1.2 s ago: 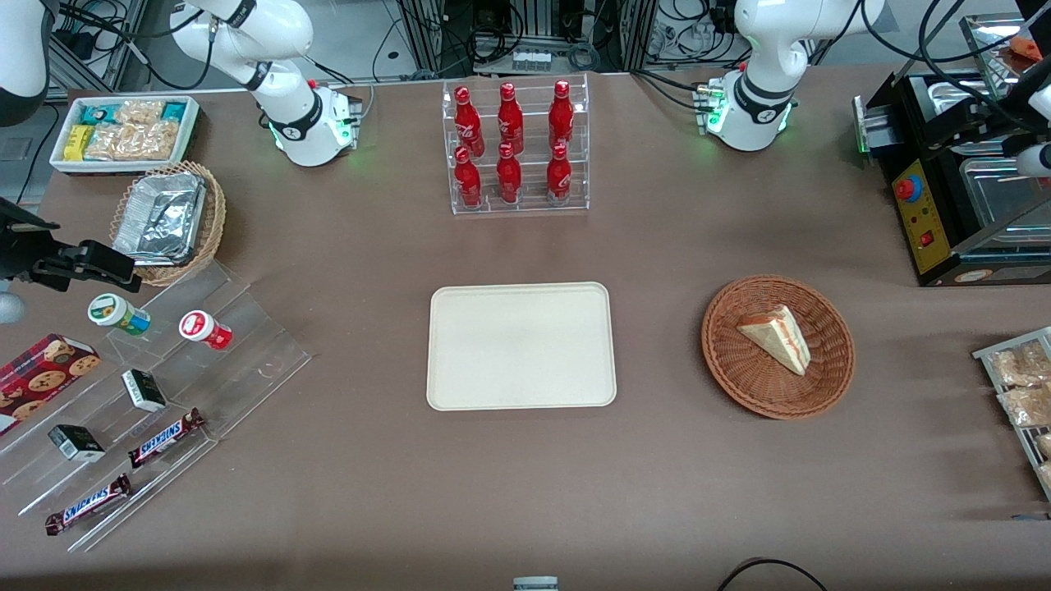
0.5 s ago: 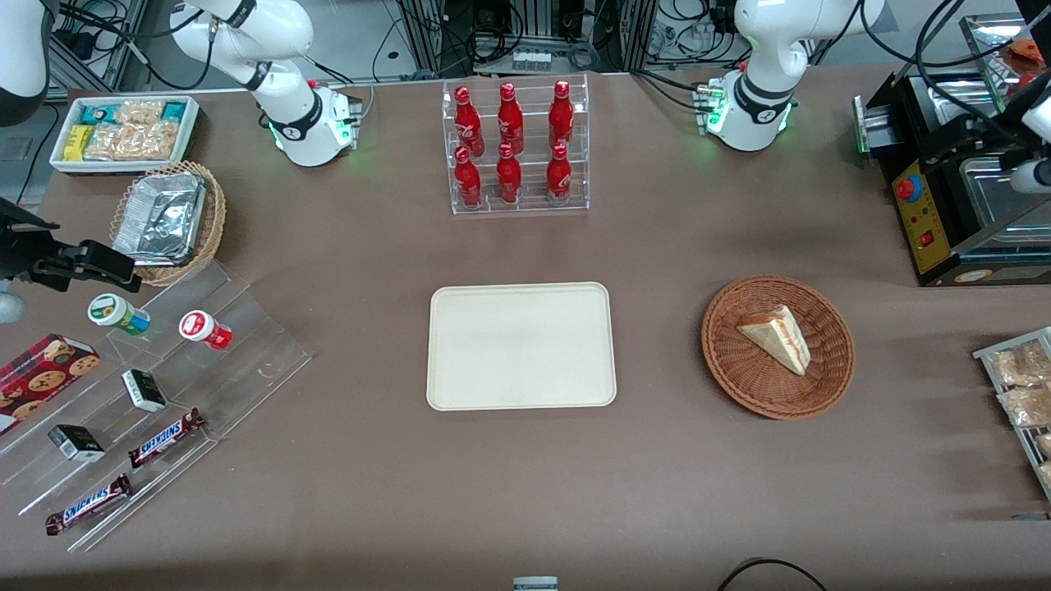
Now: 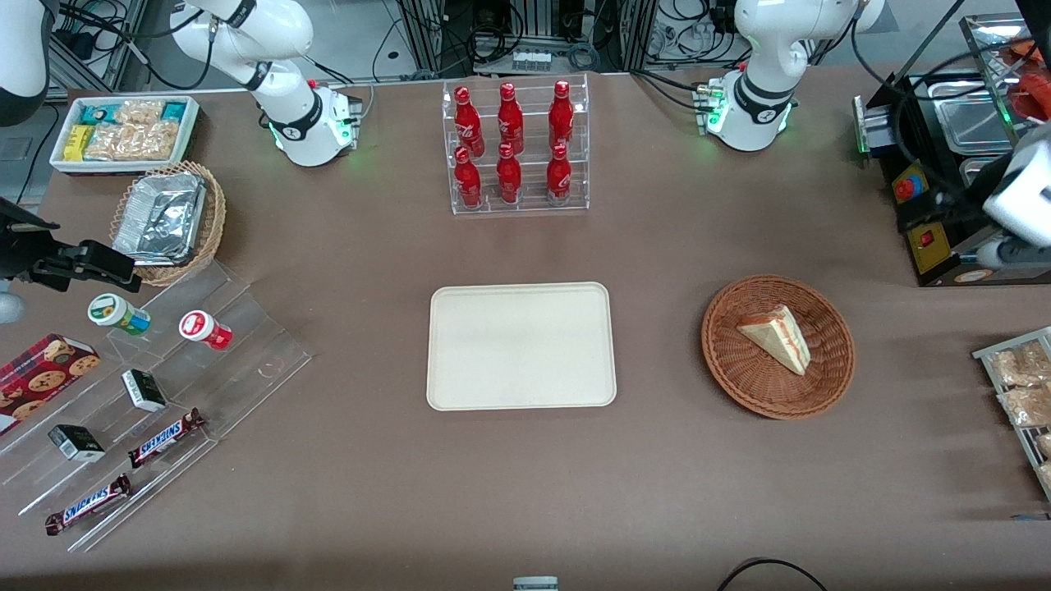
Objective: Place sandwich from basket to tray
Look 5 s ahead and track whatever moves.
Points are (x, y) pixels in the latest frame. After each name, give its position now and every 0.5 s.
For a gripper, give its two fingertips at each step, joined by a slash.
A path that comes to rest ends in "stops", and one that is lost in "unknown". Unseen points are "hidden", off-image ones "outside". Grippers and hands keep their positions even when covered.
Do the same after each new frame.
triangular sandwich: (778, 337) (778, 337) (778, 337) (778, 337) (778, 337) (778, 339) (752, 318) (688, 309) (577, 323) (535, 332) (522, 343)
gripper: (902, 228)/(970, 223) (847, 294)/(898, 270) (806, 329)/(838, 296) (781, 336)/(808, 305) (768, 337)/(793, 307) (772, 336)/(782, 322) (768, 311)/(773, 305) (678, 285)/(686, 281) (565, 289)/(573, 287) (527, 305)/(535, 304) (518, 319)/(525, 318)

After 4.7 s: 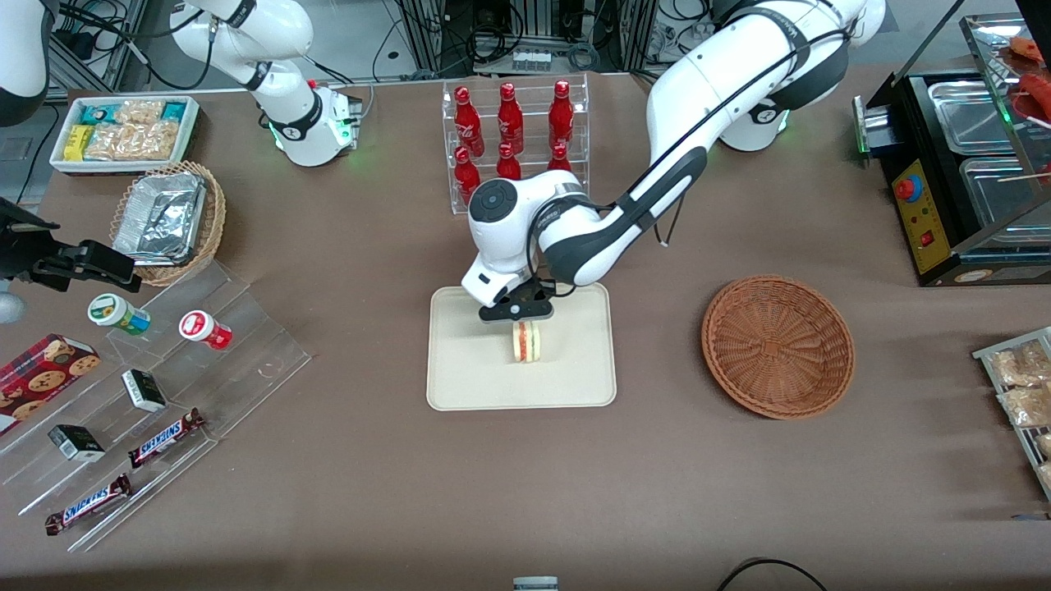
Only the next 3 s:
gripper: (523, 311)/(530, 310) (518, 324)/(527, 323) (507, 332)/(536, 330) (510, 334)/(555, 324) (607, 335)/(656, 307) (661, 332)/(710, 298) (754, 297)/(814, 269)

